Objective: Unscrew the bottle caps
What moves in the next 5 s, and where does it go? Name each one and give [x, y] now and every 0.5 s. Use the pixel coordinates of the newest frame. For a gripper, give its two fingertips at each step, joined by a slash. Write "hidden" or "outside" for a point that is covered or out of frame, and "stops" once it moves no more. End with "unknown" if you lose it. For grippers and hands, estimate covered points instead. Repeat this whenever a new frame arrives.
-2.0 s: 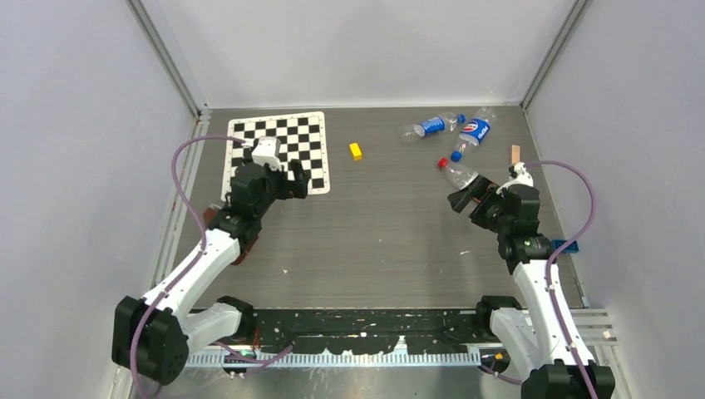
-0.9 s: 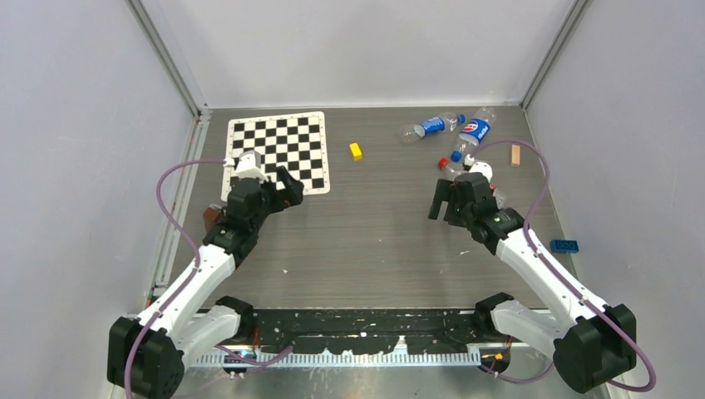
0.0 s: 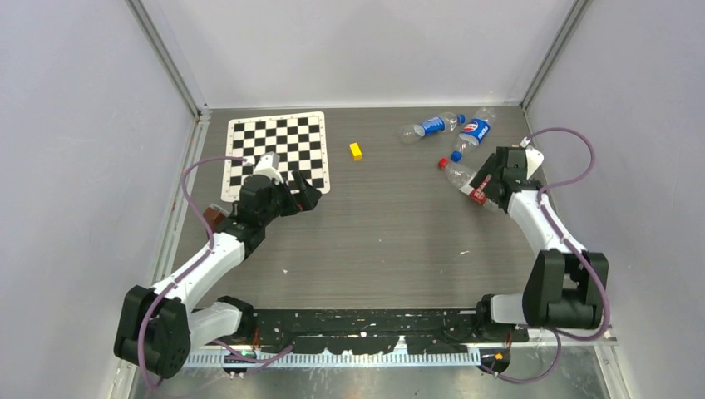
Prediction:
clear bottle with red cap and red label: [471, 186] [468, 175] [465, 164] [465, 164] [465, 164] [457, 179] [446, 185] [433, 184] [423, 192] [414, 206] [415, 204]
robot's right gripper: [481, 186]/[508, 204] [465, 185]/[490, 197] [452, 186]/[475, 198] [463, 148]/[485, 162] [468, 137]/[489, 151] [456, 164]/[476, 177] [439, 178]/[458, 191] [429, 183]/[444, 191] [410, 200]/[422, 207] [412, 200]/[433, 209] [406, 202]/[422, 211]

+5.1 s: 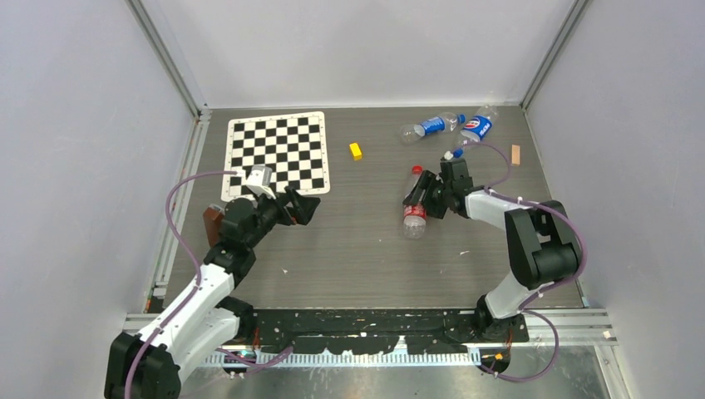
clear bottle with red cap and red label: [415, 204] [410, 205] [391, 192] [379, 195] [369, 203] [353, 210] [342, 218] [350, 230] [351, 232] [361, 246] [361, 247]
robot's left gripper: [292, 194]/[317, 197] [294, 196]/[319, 199] [329, 190]/[344, 192] [365, 184]/[371, 188] [367, 187]/[373, 191] [352, 194]/[359, 199] [339, 201]/[348, 207] [353, 214]/[360, 222] [353, 215]/[360, 224] [365, 229]/[372, 238] [364, 228]/[372, 238]
robot's right gripper: [405, 203]/[421, 211] [403, 205]/[412, 210] [380, 191]/[384, 193] [374, 195]/[376, 196] [363, 209]/[366, 208] [362, 212]/[372, 212] [376, 201]/[391, 202] [373, 194]/[385, 198] [371, 195]/[382, 199] [370, 192]/[376, 194] [371, 196]/[372, 196]

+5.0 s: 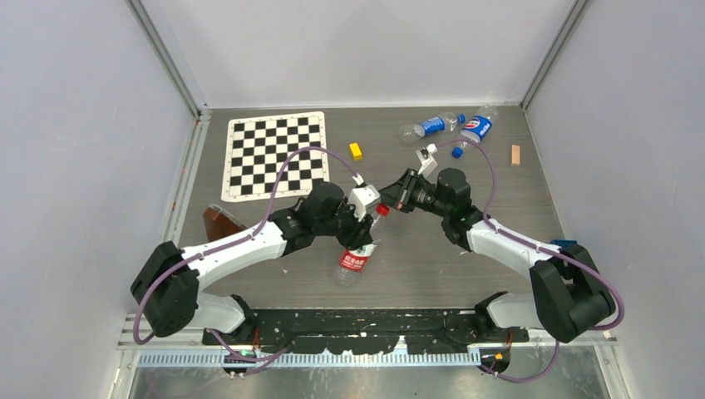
clear bottle with red cap and red label: [361, 247] [359, 244] [355, 241] [353, 241] [351, 231] [351, 227] [350, 227] [344, 230] [338, 232] [335, 235] [334, 237]
robot's left gripper: [365, 228]/[372, 238] [361, 227]/[369, 236] [359, 221]/[367, 230] [352, 212]/[373, 235] [350, 210]/[371, 234] [357, 219]/[366, 228] [357, 220]/[364, 228] [350, 223]/[356, 234] [345, 225]/[350, 236] stops
robot's right gripper: [371, 196]/[372, 196] [369, 195]/[375, 198] [371, 200]/[379, 202] [370, 202]/[376, 203] [379, 192]/[384, 194] [378, 191]/[384, 193] [378, 193]/[384, 194] [378, 201]/[392, 204] [379, 213]/[393, 214] [377, 217]/[390, 218] [376, 221]/[385, 222]

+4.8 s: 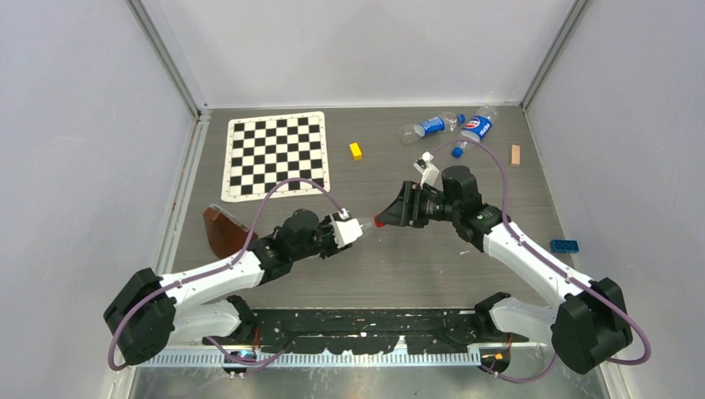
robot's left gripper: [344, 228]/[348, 239] [344, 229]/[348, 240] [346, 227]/[353, 243] [348, 234]/[350, 239] [350, 243]/[353, 252] [350, 237]/[353, 246] [346, 230]/[350, 240] [343, 228]/[348, 238] [342, 236]/[345, 245] [346, 244]/[349, 253] [340, 231]/[344, 240]
robot's right gripper: [377, 219]/[389, 220] [376, 221]/[381, 222] [376, 219]/[382, 220] [375, 220]/[380, 220] [380, 235]/[384, 231] [379, 230]/[388, 222] [378, 222]/[388, 219] [374, 220]/[379, 220] [374, 229]/[377, 227] [377, 233]/[381, 231] [372, 211]/[383, 211]

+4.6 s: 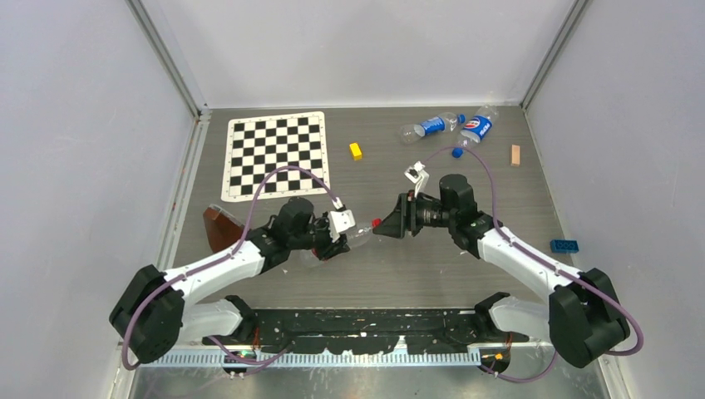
clear bottle with red cap and red label: [339, 242] [336, 236] [333, 229] stops
robot's left gripper: [346, 238]/[349, 247] [340, 226]/[345, 236] [337, 217]/[342, 226] [336, 217]/[341, 225] [335, 215]/[341, 223] [335, 215]/[340, 224] [334, 215]/[340, 223] [334, 214]/[340, 223] [334, 215]/[340, 223] [335, 214]/[341, 222] [340, 218]/[346, 227]
robot's right gripper: [374, 229]/[383, 225] [371, 208]/[381, 211] [370, 202]/[380, 208] [371, 202]/[378, 207] stops

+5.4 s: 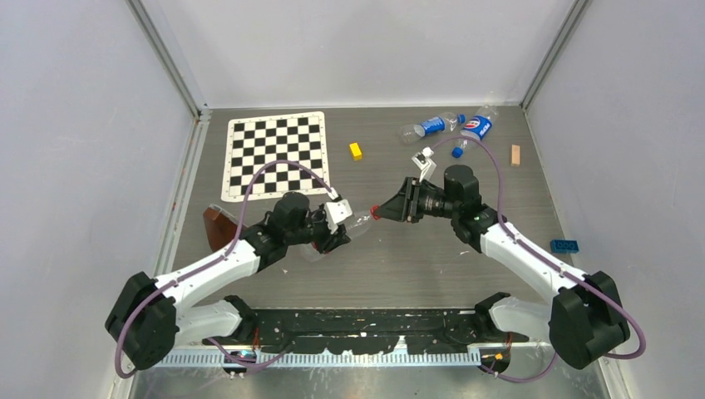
clear bottle with red cap and red label: [337, 234] [344, 239] [337, 233] [330, 228] [329, 227] [329, 227] [329, 228] [329, 229] [339, 235] [349, 242] [349, 242]
robot's left gripper: [347, 229]/[351, 239] [353, 237]/[356, 246] [341, 224]/[346, 233] [336, 217]/[342, 226] [336, 216]/[342, 225] [336, 215]/[342, 224] [337, 217]/[343, 226] [337, 218]/[343, 227] [350, 224]/[354, 233] [361, 243]/[362, 251] [357, 239]/[359, 247]
robot's right gripper: [374, 213]/[379, 213] [379, 219]/[385, 218] [377, 205]/[390, 208] [373, 200]/[383, 207] [369, 198]/[376, 205] [367, 199]/[371, 202] [367, 202]/[374, 207] [369, 205]/[373, 208] [376, 207]/[381, 208] [384, 222]/[390, 220] [384, 221]/[389, 220]

